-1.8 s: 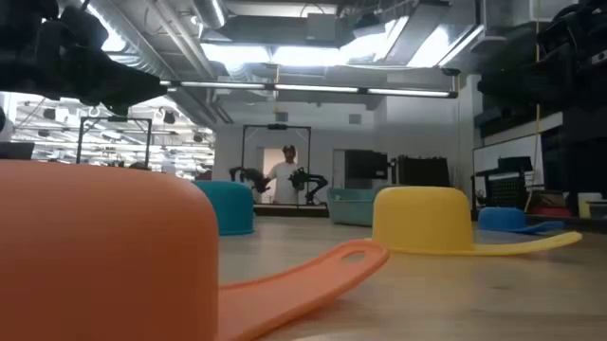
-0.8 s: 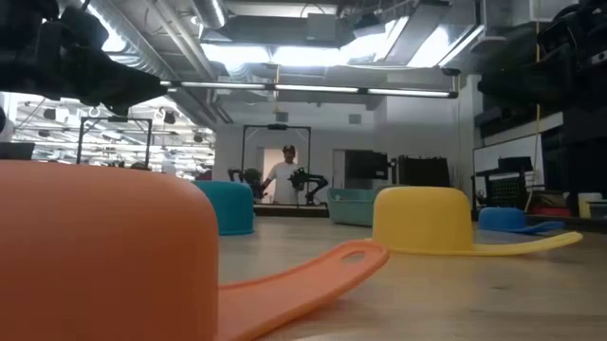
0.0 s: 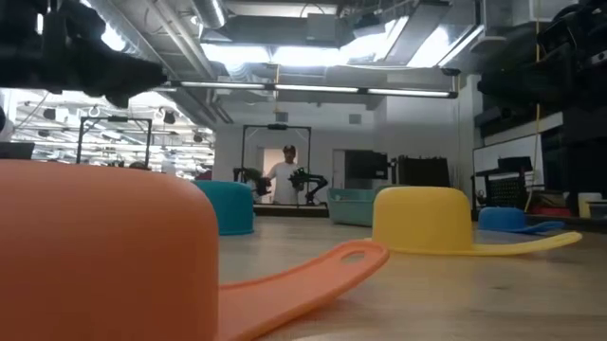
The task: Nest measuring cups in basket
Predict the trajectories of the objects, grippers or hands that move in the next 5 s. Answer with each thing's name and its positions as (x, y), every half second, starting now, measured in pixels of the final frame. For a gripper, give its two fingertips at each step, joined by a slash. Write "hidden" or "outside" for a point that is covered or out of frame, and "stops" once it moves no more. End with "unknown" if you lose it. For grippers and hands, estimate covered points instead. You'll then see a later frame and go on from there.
robot's left gripper: (168, 77)/(163, 69) (174, 59)/(169, 50) (200, 68)/(200, 61) (238, 77)/(237, 69) (275, 111)/(273, 100) (277, 161)/(275, 148) (276, 190)/(275, 180) (255, 209)/(254, 199) (250, 217)/(248, 207) (245, 220)/(242, 211) (244, 224)/(242, 216)

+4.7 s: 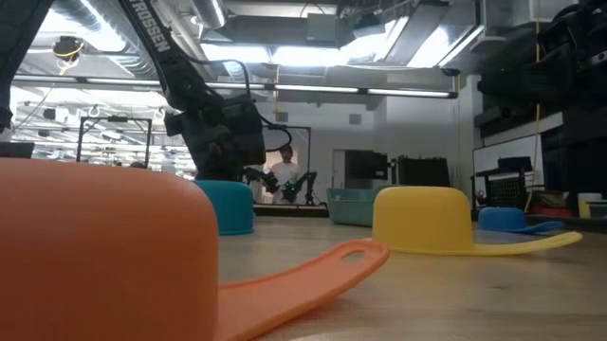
teal measuring cup: (220, 208) (220, 208) (220, 208) (220, 208) (221, 208) (257, 184) (280, 143) (272, 111) (267, 138) (272, 169) (279, 185)
robot's left gripper: (245, 222)/(242, 214) (244, 223)/(242, 215) (243, 221)/(241, 214) (242, 217)/(242, 216) (245, 212)/(245, 212) (288, 169)/(288, 169) (284, 97)/(284, 97) (268, 48)/(268, 48) (271, 83)/(271, 83) (285, 128)/(285, 128) (286, 147)/(286, 147)

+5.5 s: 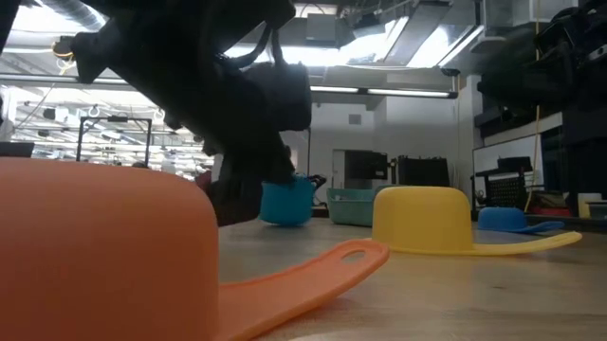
robot's left gripper: (294, 173)/(293, 181) (295, 180)/(294, 192) (297, 179)/(295, 192) (298, 173)/(296, 194) (298, 154)/(296, 175) (295, 142)/(294, 163) (296, 128)/(295, 149) (288, 109)/(285, 127) (266, 46)/(262, 54) (241, 67)/(233, 63) (204, 88)/(195, 84)
robot's right gripper: (489, 77)/(479, 86) (489, 77)/(479, 86) (489, 77)/(479, 86) (489, 78)/(479, 86) (489, 78)/(479, 86) (489, 78)/(479, 86) (489, 78)/(479, 86) (489, 78)/(479, 87) (489, 77)/(479, 85) (489, 73)/(479, 82) (490, 52)/(480, 64)

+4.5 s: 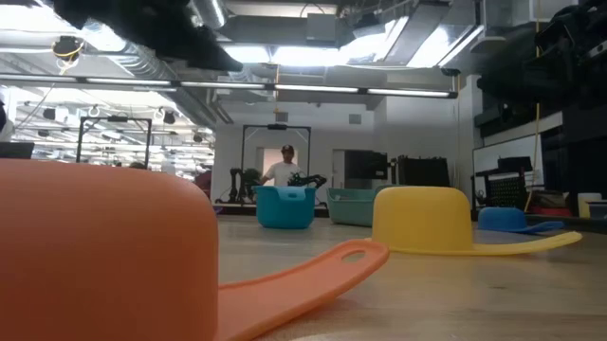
yellow measuring cup: (439, 224) (439, 224) (439, 224) (439, 224) (439, 224) (439, 224) (439, 224) (439, 224) (426, 223) (425, 224) (419, 224)
robot's left gripper: (241, 67)/(233, 63) (204, 88)/(195, 84) (198, 91)/(189, 86) stops
robot's right gripper: (489, 73)/(479, 82) (490, 52)/(480, 64) outside/(492, 16) (511, 16)/(507, 41) (543, 61)/(554, 85) (601, 109)/outside (604, 178)/outside (596, 223)/outside (564, 232)/(592, 252) (542, 219)/(568, 241) (533, 231)/(558, 251)

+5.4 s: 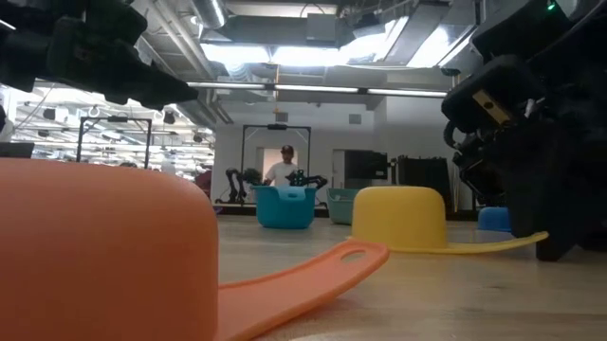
yellow measuring cup: (414, 224) (408, 213) (376, 189) (338, 159) (313, 108) (302, 81) (304, 90) (306, 93) (306, 95) (305, 96) (293, 81)
robot's left gripper: (197, 93)/(188, 88) (197, 95)/(188, 90) (197, 95)/(188, 90) (197, 95)/(188, 90) (197, 95)/(188, 90) (198, 92)/(188, 87) (208, 43)/(201, 33) (219, 43)/(213, 33) (278, 18)/(279, 8) (287, 49)/(291, 38) (287, 52)/(290, 38)
robot's right gripper: (519, 244)/(545, 267) (523, 256)/(531, 264) (472, 246)/(473, 247) (415, 207)/(415, 208) (385, 136)/(385, 137) (357, 103)/(358, 103) (358, 108)/(358, 107) (359, 104)/(359, 104) (358, 101)/(358, 101) (357, 99)/(357, 98) (343, 86)/(343, 86)

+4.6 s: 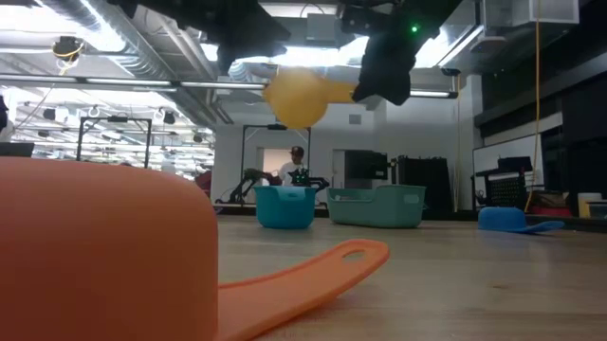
yellow measuring cup: (305, 96) (293, 81) (290, 79) (289, 79) (290, 79) (287, 82) (281, 87) (282, 96) (292, 131) (294, 160) (294, 162)
robot's left gripper: (287, 51)/(290, 39) (287, 52)/(290, 38) (282, 61)/(285, 46) (282, 61)/(285, 46) (280, 63)/(283, 50) (282, 57)/(283, 55) (282, 60)/(282, 60) (278, 67)/(277, 67) (281, 129)/(281, 130) (278, 155)/(278, 155) (277, 156)/(276, 157)
robot's right gripper: (356, 98)/(356, 98) (342, 85)/(342, 85) (341, 85)/(341, 84) (340, 84)/(340, 83) (340, 84)/(340, 83) (339, 84)/(339, 82) (333, 88)/(334, 84) (365, 56)/(363, 55) (380, 49)/(378, 53) (355, 111)/(358, 111) (344, 153)/(347, 151)

